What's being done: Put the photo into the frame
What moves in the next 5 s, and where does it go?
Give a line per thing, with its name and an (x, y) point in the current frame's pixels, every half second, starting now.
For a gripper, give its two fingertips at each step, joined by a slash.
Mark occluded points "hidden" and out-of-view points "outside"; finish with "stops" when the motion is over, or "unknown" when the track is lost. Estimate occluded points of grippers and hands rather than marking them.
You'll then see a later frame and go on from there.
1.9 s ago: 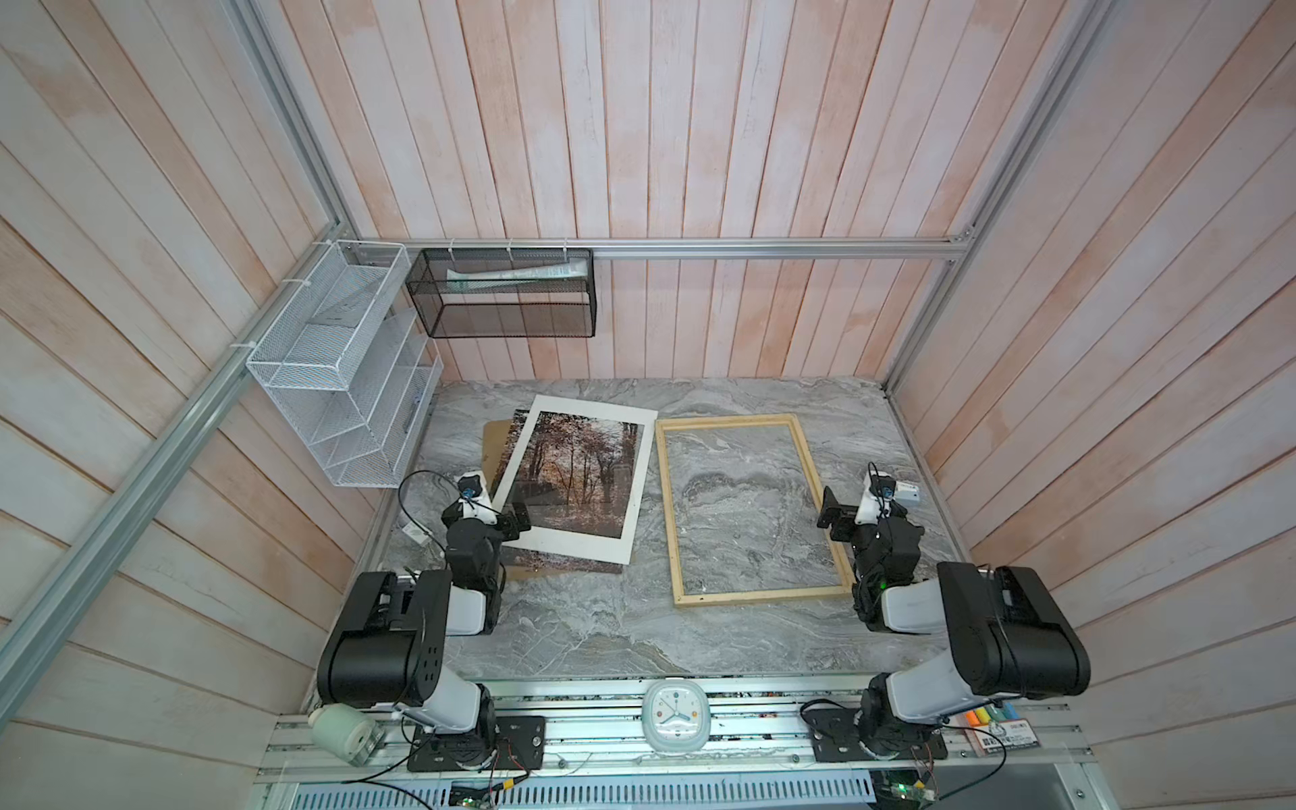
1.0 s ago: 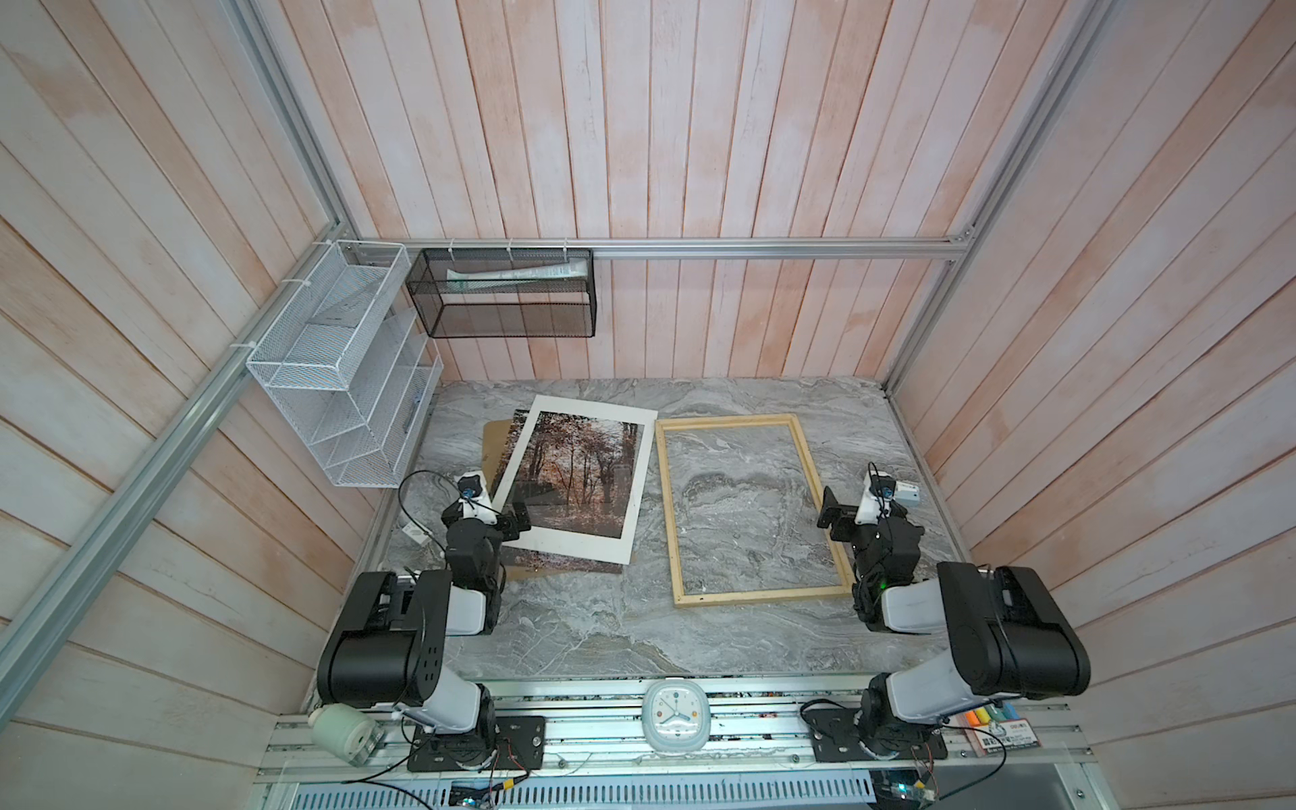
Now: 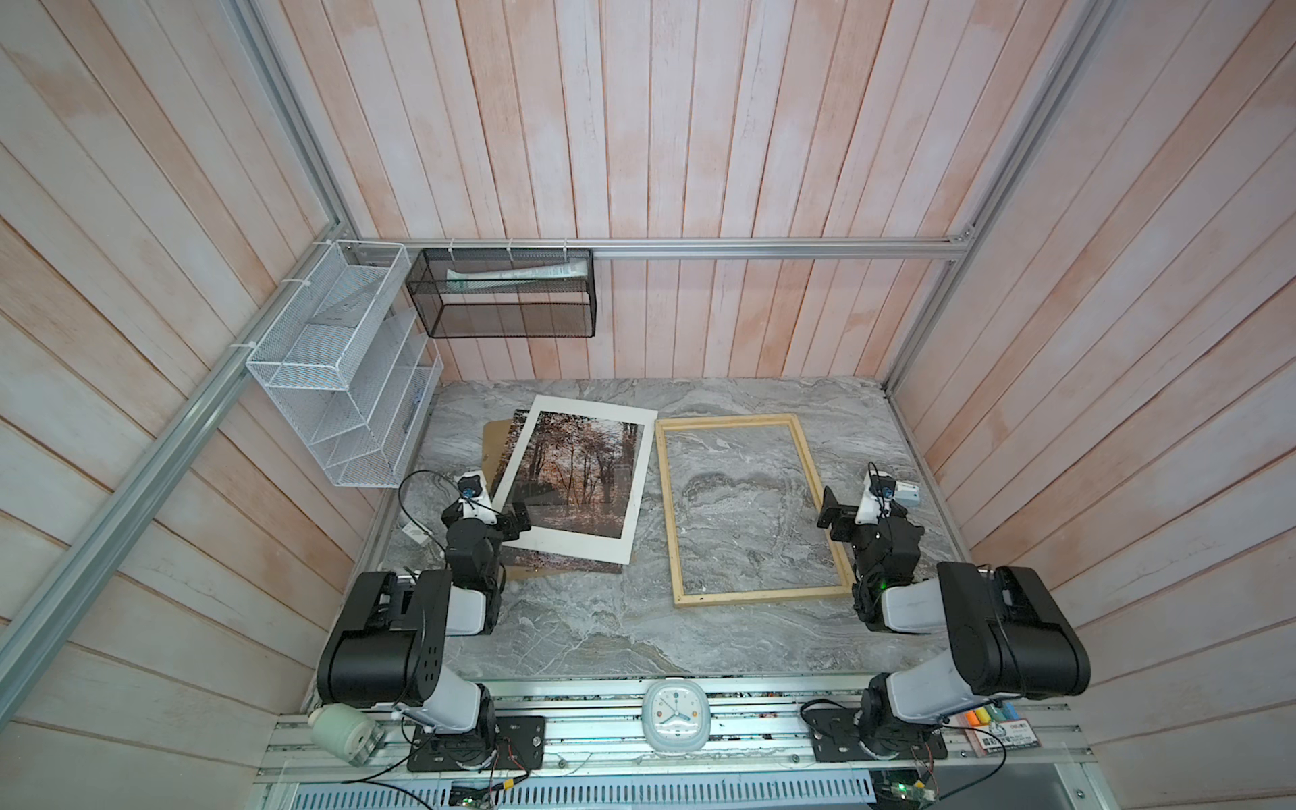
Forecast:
robot's left gripper: (467, 494)/(516, 487) (451, 455)/(504, 444) (457, 412)/(506, 389) (478, 475)/(521, 450) (462, 560)/(504, 526) (462, 599)/(504, 562) (471, 594)/(512, 559) (480, 597)/(521, 565) (481, 593)/(522, 562) stops
robot's right gripper: (828, 489)/(876, 493) (850, 456)/(902, 464) (833, 407)/(881, 418) (690, 456)/(720, 459) (643, 517)/(671, 519) (633, 528)/(659, 531) (624, 526)/(649, 531) (621, 528)/(645, 534) (615, 530)/(637, 537) (620, 527)/(636, 538) (621, 519)/(632, 528)

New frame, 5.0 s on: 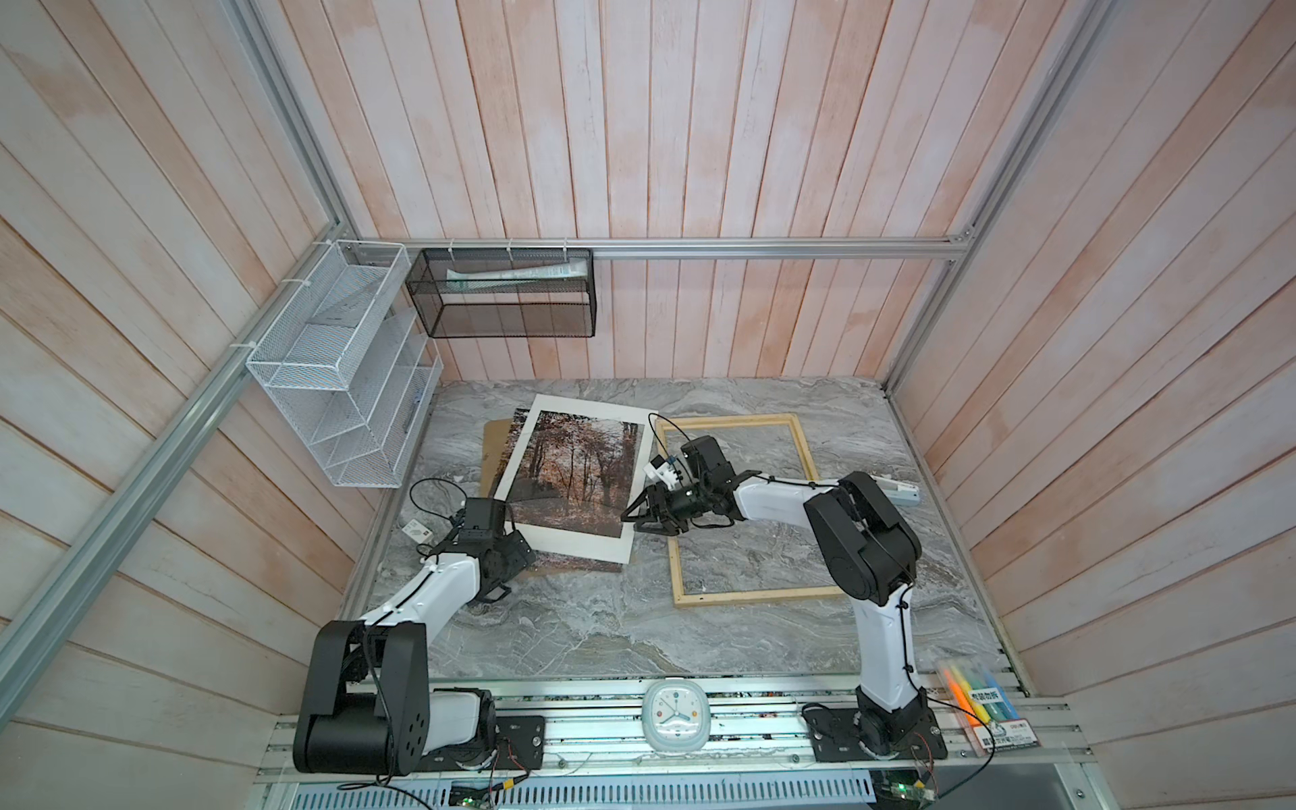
clear acrylic sheet: (573, 480) (571, 478) (571, 478) (572, 477) (578, 471) (595, 464) (634, 468) (656, 471) (666, 474) stops
robot's left gripper: (483, 586)/(523, 556) (484, 583)/(525, 554) (485, 581)/(526, 553) (485, 580)/(526, 552) (485, 580)/(527, 551) (482, 513)/(526, 485) (533, 501)/(573, 480) (569, 499)/(600, 481) (584, 498)/(612, 483) (595, 467)/(612, 458) (590, 461)/(600, 455)
robot's right gripper: (621, 519)/(632, 528) (615, 510)/(623, 517) (612, 514)/(616, 517) (613, 519)/(613, 519) (613, 518)/(613, 518) (649, 501)/(649, 501) (702, 491)/(702, 491) (727, 489)/(727, 489) (730, 493)/(730, 493) stops

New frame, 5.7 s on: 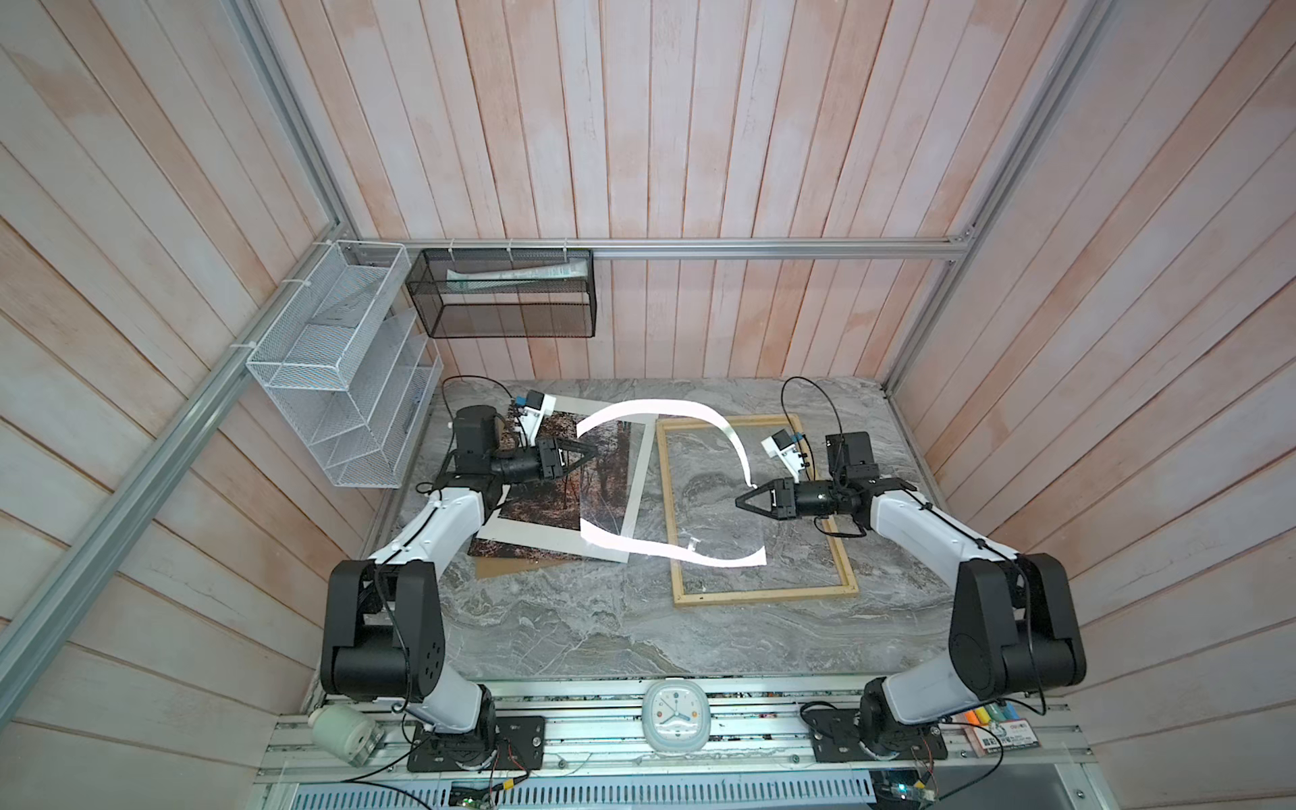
clear acrylic sheet: (670, 478) (667, 464) (674, 464) (683, 460) (694, 451) (711, 452) (734, 436) (754, 435) (769, 443) (766, 453) (760, 467)
robot's left gripper: (592, 453)/(597, 451) (596, 454)/(597, 453) (603, 457)/(603, 457) (616, 454)/(616, 454) (631, 460)/(631, 460) (641, 462)/(642, 462) (632, 455)/(643, 449) (653, 493)/(671, 487) (655, 493)/(673, 492) (663, 494)/(672, 493) (670, 482)/(677, 482)
robot's right gripper: (737, 502)/(737, 502) (737, 497)/(737, 497) (747, 484)/(750, 485) (759, 449)/(761, 450) (761, 443)/(762, 444) (769, 444)/(769, 444) (801, 415)/(801, 415) (857, 377)/(857, 377) (863, 401)/(863, 401) (858, 422)/(858, 422) (846, 453)/(846, 453)

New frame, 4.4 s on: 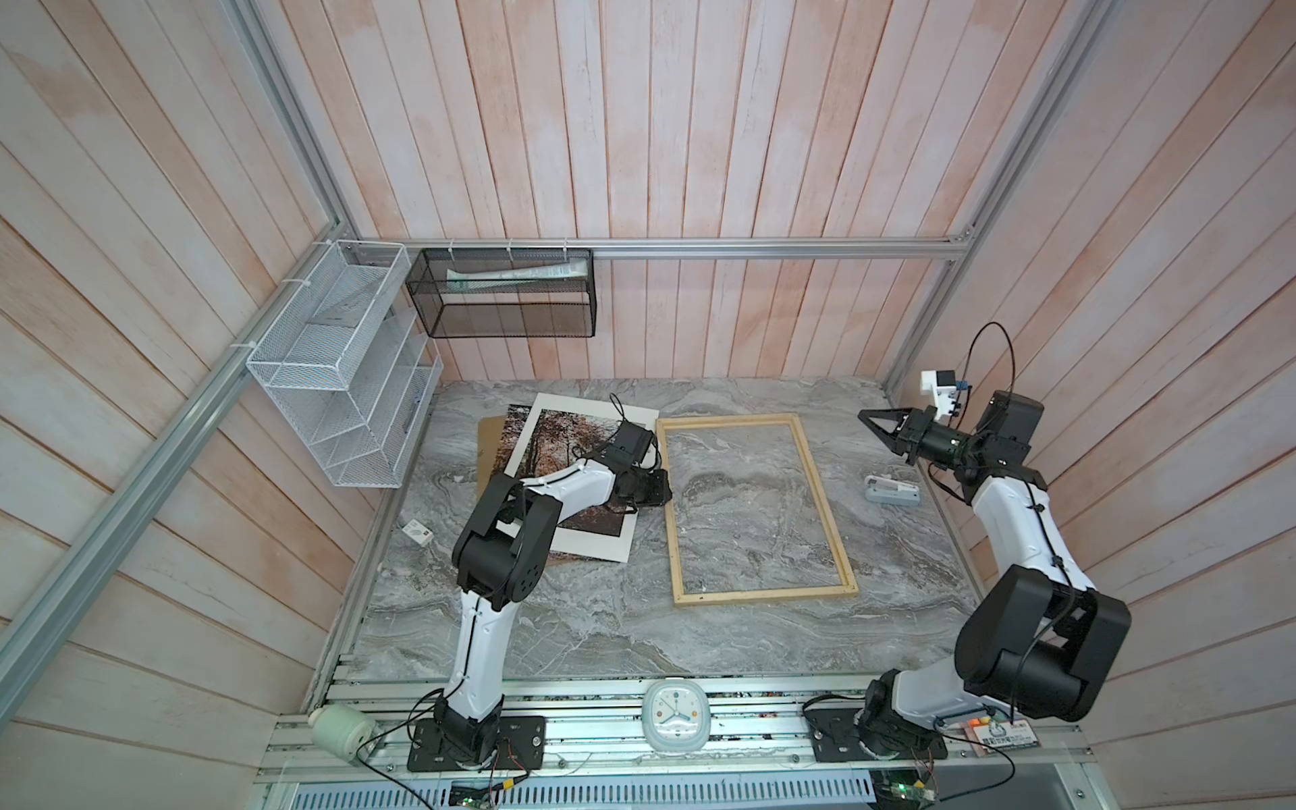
clear acrylic sheet: (767, 450) (761, 466) (757, 470) (753, 472) (749, 474) (752, 472) stops
robot's left gripper: (661, 496)/(671, 496) (669, 485)/(676, 485) (652, 477)/(670, 477) (626, 485)/(644, 484) (612, 489)/(631, 487) (654, 473)/(673, 473) (662, 485)/(681, 486) stops
robot's right gripper: (861, 414)/(861, 414) (847, 450)/(847, 450) (841, 464)/(841, 464) (831, 466)/(831, 466) (828, 468)/(828, 468) (831, 465)/(831, 465) (841, 463)/(841, 463) (843, 461)/(843, 462) (839, 470)/(839, 470) stops

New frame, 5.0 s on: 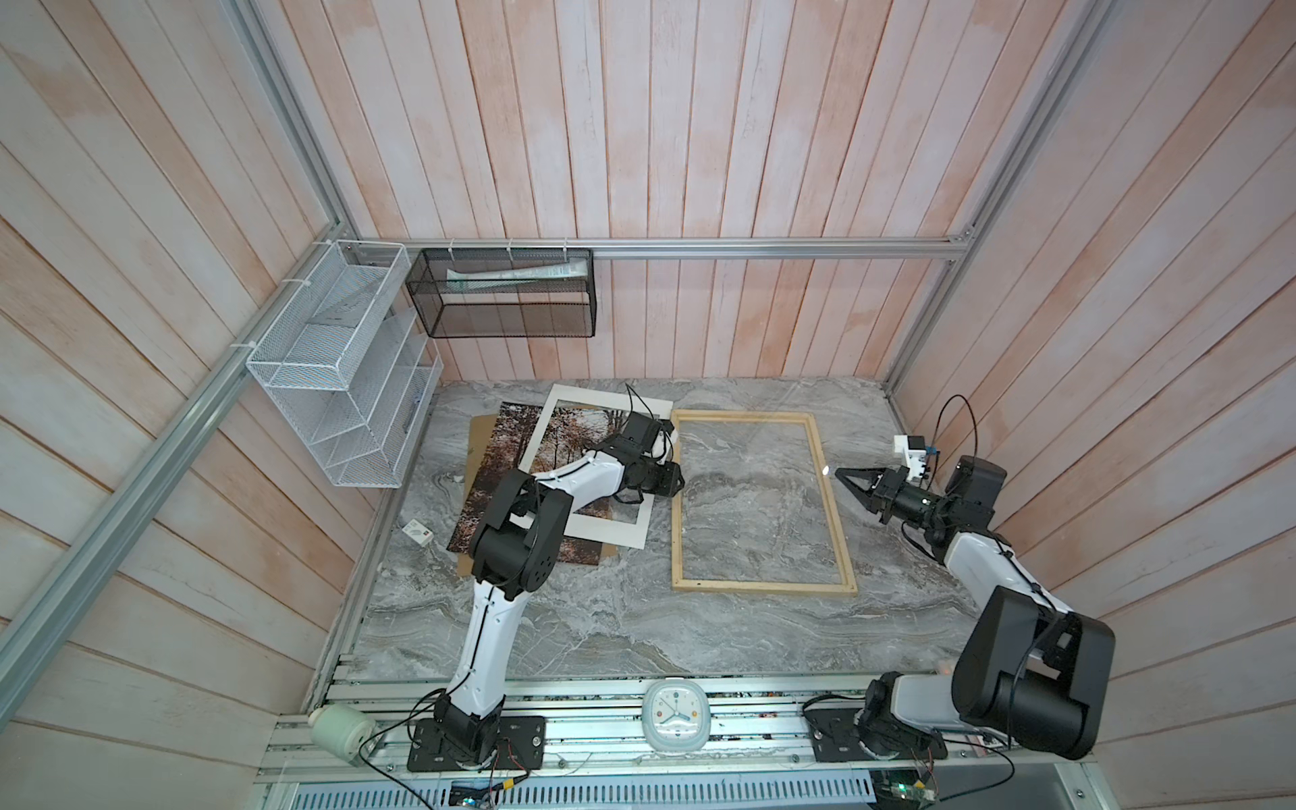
robot's right gripper: (838, 472)/(838, 472) (830, 476)/(830, 476) (814, 484)/(814, 484) (818, 448)/(818, 448) stops

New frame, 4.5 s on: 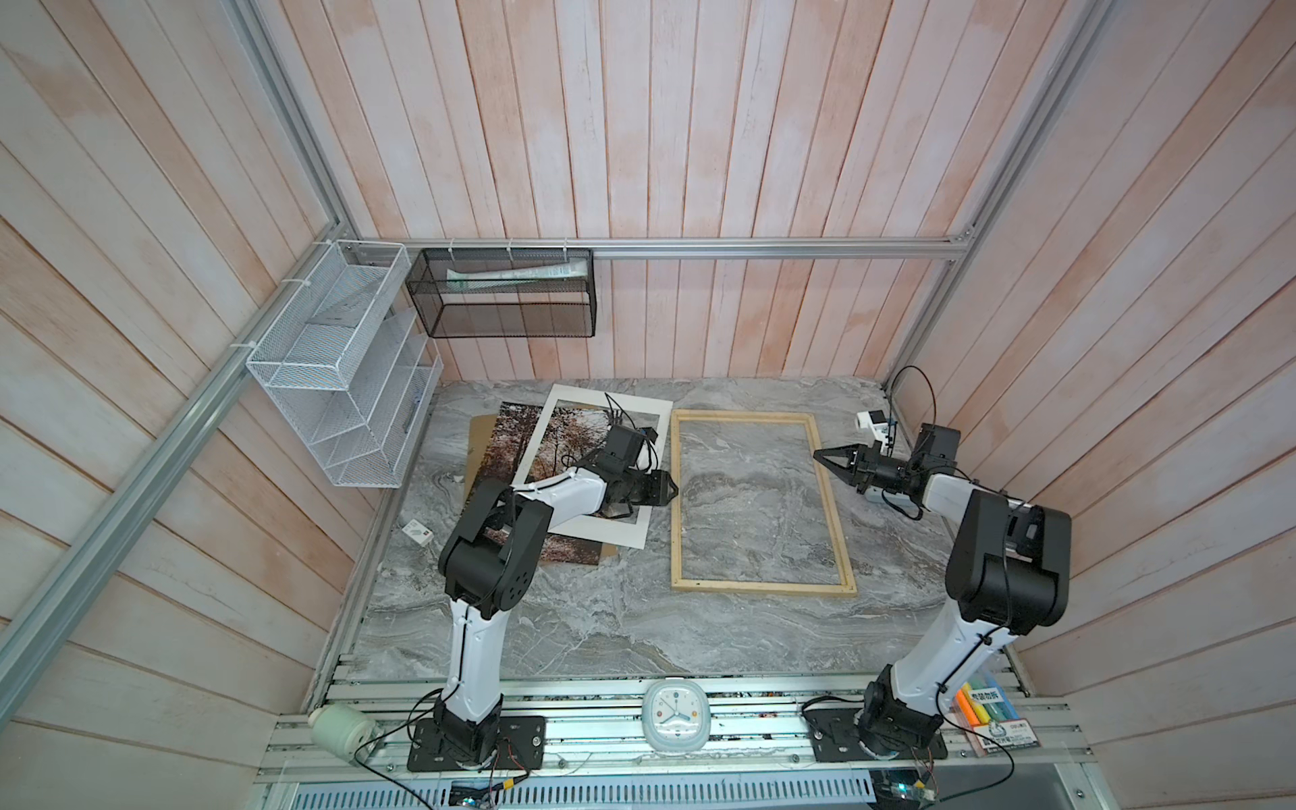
robot's right gripper: (815, 454)/(815, 454) (817, 448)/(817, 448) (815, 455)/(815, 455) (811, 462)/(811, 462) (807, 471)/(807, 471) (802, 468)/(802, 468) (794, 468)/(794, 468) stops

